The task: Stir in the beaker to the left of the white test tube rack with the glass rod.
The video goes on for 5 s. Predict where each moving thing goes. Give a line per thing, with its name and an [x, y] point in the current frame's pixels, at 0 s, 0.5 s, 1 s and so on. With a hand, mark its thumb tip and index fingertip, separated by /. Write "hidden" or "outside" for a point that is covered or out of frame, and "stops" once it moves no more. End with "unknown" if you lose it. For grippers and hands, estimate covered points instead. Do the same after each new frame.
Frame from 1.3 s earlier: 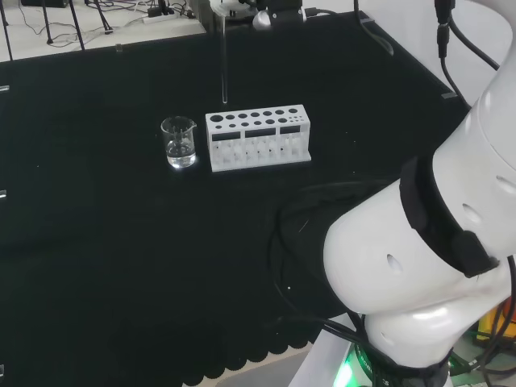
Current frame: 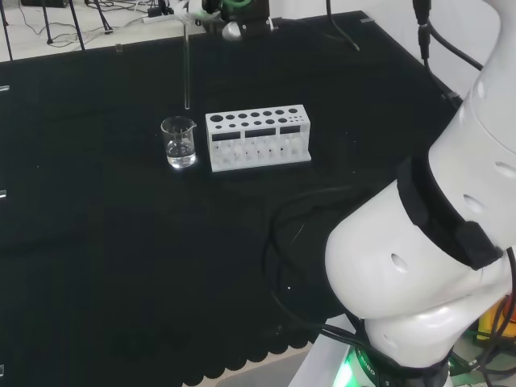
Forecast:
glass rod: [186, 62] [171, 65] [174, 71] [178, 88] [175, 106] [167, 111] [175, 112] [182, 112] [180, 116] [169, 114] [174, 109]
robot hand: [189, 19]/[181, 17] [174, 23]/[165, 22] [177, 29]/[168, 27] [182, 47]/[173, 45] [177, 67]/[169, 65] [169, 72]/[160, 70] [178, 72]/[169, 71] [187, 73]/[178, 71] [183, 77]/[175, 76] [170, 75]/[161, 74] [176, 69]/[167, 67]

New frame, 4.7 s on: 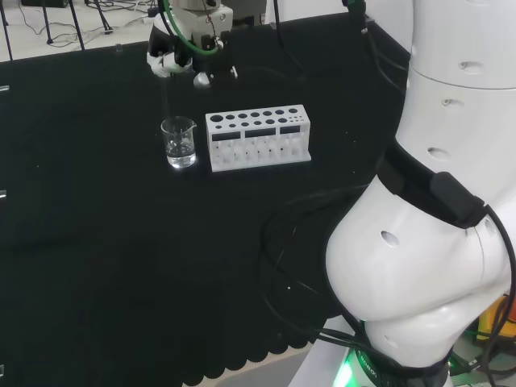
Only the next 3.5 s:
glass rod: [166, 110] [180, 107] [182, 114] [169, 113] [179, 109] [178, 116] [167, 116] [179, 110]
robot hand: [167, 71]/[158, 69] [182, 68]/[173, 66] [186, 75]/[177, 74] [171, 75]/[162, 73] [181, 70]/[172, 68] [180, 76]/[171, 75] [167, 78]/[159, 76] [181, 70]/[172, 69]

